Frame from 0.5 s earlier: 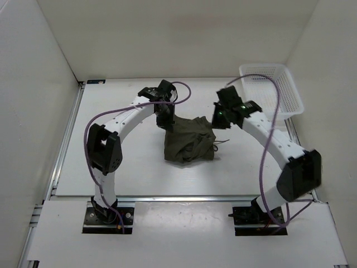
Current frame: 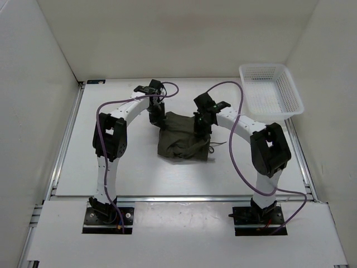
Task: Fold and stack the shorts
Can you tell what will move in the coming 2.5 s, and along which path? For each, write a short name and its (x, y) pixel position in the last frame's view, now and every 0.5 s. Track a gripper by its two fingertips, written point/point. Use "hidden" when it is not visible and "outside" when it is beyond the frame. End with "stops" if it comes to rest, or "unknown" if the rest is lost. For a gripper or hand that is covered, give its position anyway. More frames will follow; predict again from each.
robot's left gripper: (165, 129)/(165, 129) (165, 129)/(165, 129) (162, 119)/(162, 119) (163, 146)/(163, 146) (163, 127)/(163, 127) (170, 129)/(170, 129)
robot's right gripper: (195, 137)/(195, 137) (203, 153)/(203, 153) (194, 132)/(194, 132) (200, 155)/(200, 155) (203, 135)/(205, 135) (204, 139)/(204, 139)

